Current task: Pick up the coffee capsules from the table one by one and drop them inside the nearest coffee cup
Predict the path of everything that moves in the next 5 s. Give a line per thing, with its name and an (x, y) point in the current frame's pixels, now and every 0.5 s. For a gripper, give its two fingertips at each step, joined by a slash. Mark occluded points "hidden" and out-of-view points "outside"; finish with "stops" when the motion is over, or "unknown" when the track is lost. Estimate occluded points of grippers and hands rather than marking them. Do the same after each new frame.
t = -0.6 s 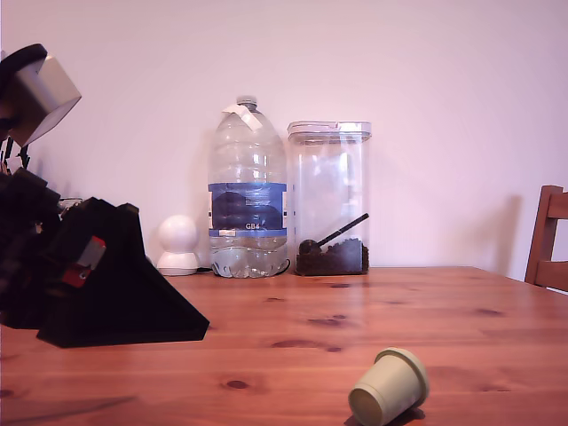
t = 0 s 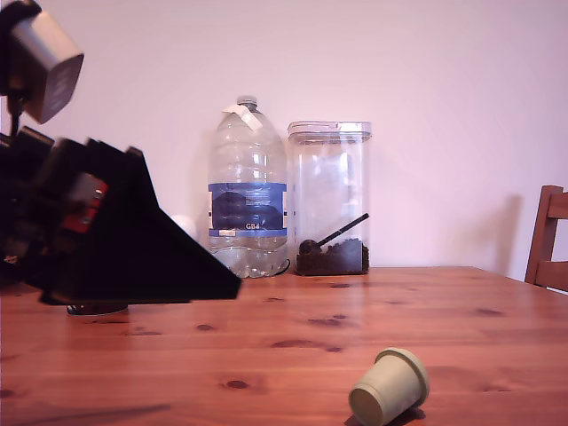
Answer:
beige coffee capsule: (390, 388) (390, 388) (390, 388) (390, 388) (390, 388) (390, 388) (387, 387) (386, 382) (395, 359) (405, 316) (320, 210)
black robot gripper: (240, 289)/(236, 287) (285, 321)/(281, 318) (331, 350)/(324, 346) (376, 371)/(355, 361) (422, 391)/(385, 377) (427, 401)/(381, 382) (420, 407)/(381, 387) (408, 403)/(387, 388) (417, 379)/(396, 365) (427, 332)/(407, 322) (344, 219)/(327, 216)

